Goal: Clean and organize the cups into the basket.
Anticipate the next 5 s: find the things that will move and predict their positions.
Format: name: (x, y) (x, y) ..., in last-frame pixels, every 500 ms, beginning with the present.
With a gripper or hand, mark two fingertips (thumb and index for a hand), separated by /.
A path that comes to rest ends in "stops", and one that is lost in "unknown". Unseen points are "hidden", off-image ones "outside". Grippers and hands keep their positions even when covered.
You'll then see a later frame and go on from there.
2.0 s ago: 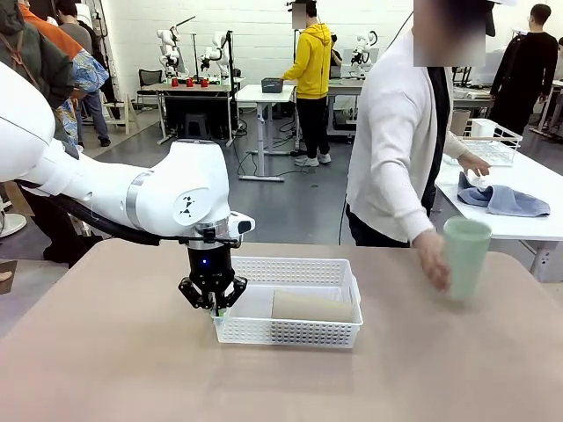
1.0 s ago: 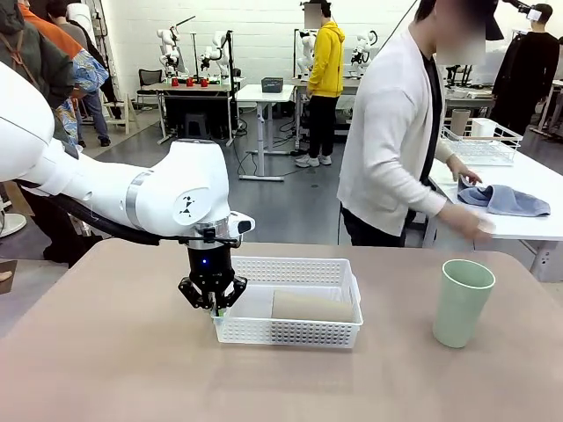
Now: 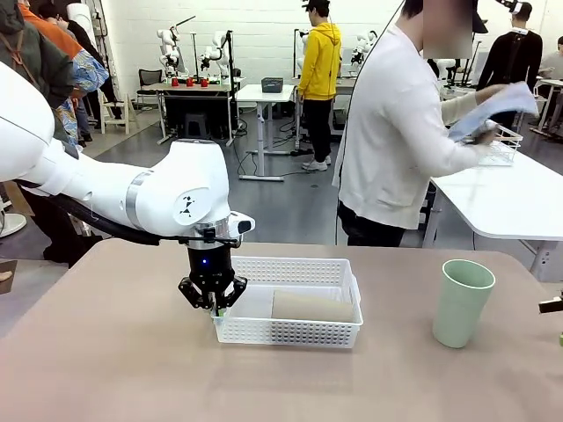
light green cup: (463, 303) (463, 303) (463, 303) (461, 304) (457, 306) (454, 307) (452, 307) (459, 293) (480, 258) (504, 208) (513, 186)
brown cup: (459, 124) (461, 123) (463, 121) (473, 117) (489, 111) (494, 115) (493, 125) (492, 131) (493, 129) (496, 132) (498, 129)
blue towel: (493, 112) (492, 127) (490, 142) (491, 143) (492, 134) (492, 135) (491, 142) (490, 147) stops
hand on the left: (494, 127)/(497, 133) (492, 133)/(499, 138) (491, 139)/(501, 144) (489, 136)/(501, 139) (487, 127)/(499, 126) (487, 126)/(499, 126) (489, 130)/(501, 133) (491, 133)/(501, 137) (490, 133)/(501, 137) (489, 138)/(500, 142) (486, 141)/(498, 144)
hand on the right: (500, 93)/(511, 88) outside outside outside (485, 105)/(497, 98) (484, 110)/(496, 104) (483, 120)/(494, 114) (481, 127)/(492, 121) (480, 129)/(489, 124) (485, 127)/(495, 123) (486, 124)/(497, 120)
robot's right gripper: (544, 311)/outside (519, 307)/(536, 335) (494, 301)/(509, 328) (478, 304)/(494, 331) (458, 312)/(476, 339) (443, 316)/(460, 344) (434, 315)/(446, 337) (432, 319)/(442, 336) (456, 284)/(465, 303) (493, 204)/(499, 220) (492, 205)/(498, 220)

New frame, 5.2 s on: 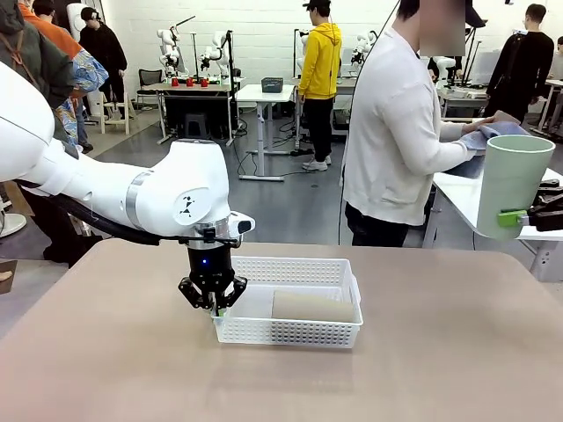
light green cup: (513, 186) (434, 204) (343, 230) (316, 246) (310, 261) (311, 271) (310, 280) (308, 285) stops
brown cup: (498, 127) (500, 128) hidden hidden hidden hidden hidden hidden hidden (485, 112) (486, 122)
blue towel: (490, 147) (492, 148) (495, 145) (485, 141) (469, 151) (461, 164) (457, 160) (457, 160) (468, 137) (479, 131) (480, 134)
hand on the left: (485, 142)/(497, 143) (483, 142)/(495, 144) outside (486, 134)/(501, 138) outside outside outside outside outside (484, 127)/(494, 130) (482, 131)/(492, 139)
hand on the right: (484, 123)/(495, 118) (486, 121)/(498, 116) outside outside outside outside outside outside outside (472, 113)/(483, 107) (472, 121)/(484, 118)
robot's right gripper: (492, 205)/(498, 220) (416, 217)/(424, 236) (354, 244)/(362, 258) (324, 251)/(333, 265) (322, 265)/(329, 279) (326, 275)/(331, 291) (324, 279)/(329, 298) (324, 269)/(329, 289) (370, 195)/(376, 217) (506, 223)/(521, 248) outside

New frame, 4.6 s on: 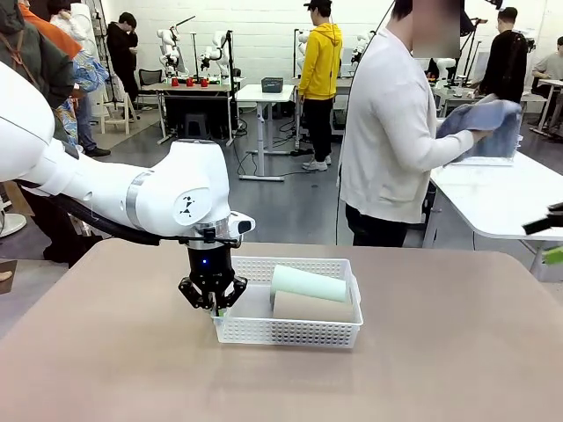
brown cup: (485, 112) (486, 125) (488, 135) (485, 141) (481, 200) (479, 293) (479, 303) stops
blue towel: (481, 131) (479, 134) (488, 174) (510, 198) (514, 200) (514, 200) (511, 198) (497, 185) (484, 173) (485, 178) (495, 192)
hand on the left: (484, 127)/(494, 130) (481, 132)/(491, 141) (495, 174)/(503, 186) (500, 183)/(510, 194) (480, 201)/(479, 220) (462, 273)/(454, 314) (463, 270)/(443, 304) (483, 218)/(472, 243) (503, 166)/(500, 182) (532, 165)/(533, 176) (544, 193)/(547, 201)
hand on the right: (472, 113)/(483, 107) (472, 123)/(484, 120) (483, 126)/(493, 135) (479, 135)/(493, 147) (474, 158)/(495, 167) (474, 176)/(488, 178) (475, 175)/(487, 177) (469, 157)/(478, 157) (463, 140)/(468, 136) (483, 140)/(489, 138) (513, 149)/(523, 151)
robot's right gripper: (524, 232)/(541, 257) outside outside outside outside outside outside (560, 294)/outside (532, 321)/(550, 348) (505, 316)/(525, 344) (491, 305)/(505, 332)

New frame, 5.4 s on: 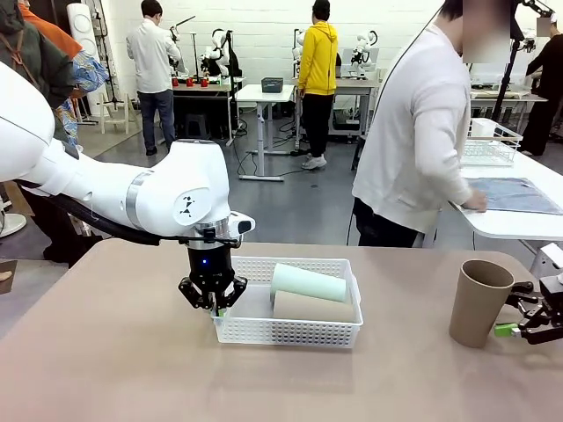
brown cup: (479, 303) (479, 303) (477, 298) (479, 271) (493, 198) (494, 187) (452, 188) (365, 205) (331, 234) (323, 251) (319, 267)
hand on the left: (482, 200)/(485, 209) (491, 179)/(488, 193) (543, 201)/(547, 207) (553, 185)/(556, 193) outside outside outside (523, 197)/(534, 203) (519, 203)/(532, 211) (517, 209)/(530, 217) (517, 210)/(530, 219)
hand on the right: outside outside outside outside outside outside outside (492, 183)/(505, 183) (476, 178)/(489, 177) (472, 178)/(483, 176) (469, 178)/(479, 176)
robot's right gripper: (482, 304)/(495, 331) (462, 305)/(477, 332) (455, 318)/(459, 326) (456, 289)/(467, 307) (472, 205)/(478, 215) (472, 206)/(478, 216) (453, 201)/(459, 213) (365, 224)/(369, 236) (338, 246)/(344, 257) (336, 267)/(344, 280) (331, 276)/(338, 290)

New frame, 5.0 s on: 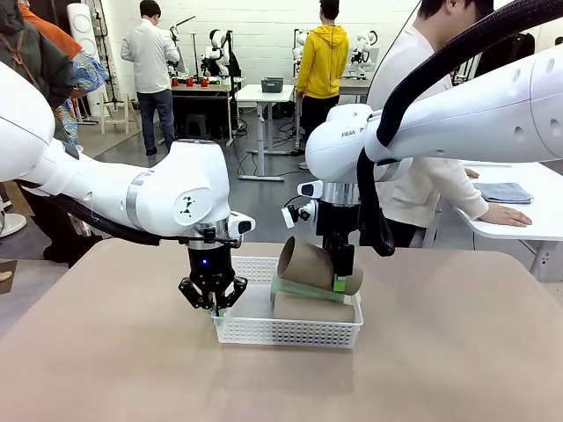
brown cup: (319, 267) (317, 273) (314, 279) stops
robot's right gripper: (331, 276)/(338, 290) (330, 272)/(338, 289) (332, 259)/(340, 277) (378, 185)/(385, 201) (496, 188)/(516, 209) (519, 235)/(538, 257) (517, 242)/(536, 264) (518, 241)/(536, 263) (518, 241)/(536, 263) (518, 241)/(536, 263) (548, 260)/outside

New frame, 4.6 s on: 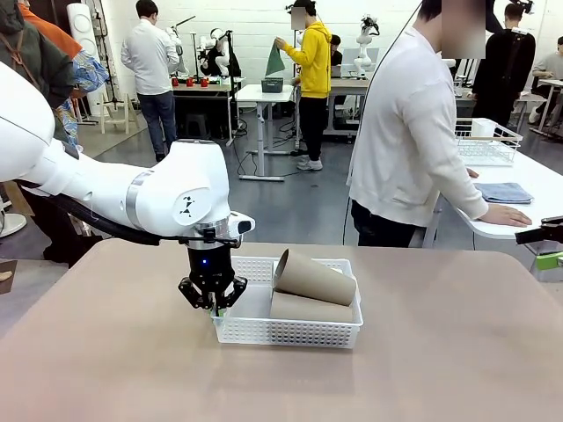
light green cup: (308, 282) (308, 282) (308, 282) (308, 282) (308, 282) (280, 278) (235, 274) (186, 272) (162, 269) (152, 270) (142, 271)
brown cup: (314, 279) (314, 279) (314, 279) (314, 279) (314, 279) (284, 275) (238, 271) (186, 267) (159, 264) (148, 265) (137, 266)
beige cup: (311, 312) (311, 312) (311, 312) (311, 312) (311, 312) (279, 308) (230, 303) (176, 300) (148, 297) (137, 298) (126, 299)
white plastic basket: (288, 302) (288, 302) (288, 302) (288, 302) (288, 302) (255, 297) (207, 292) (155, 289) (129, 286) (119, 288) (109, 289)
robot's left gripper: (219, 323)/(217, 323) (219, 323)/(217, 323) (219, 323)/(217, 323) (219, 323)/(217, 323) (219, 323)/(217, 323) (207, 319)/(204, 318) (133, 308)/(131, 307) (83, 308)/(80, 308) (51, 299)/(49, 298) (36, 297)/(34, 297) (39, 298)/(24, 296)
robot's right gripper: (518, 241)/(536, 263) outside outside outside stops

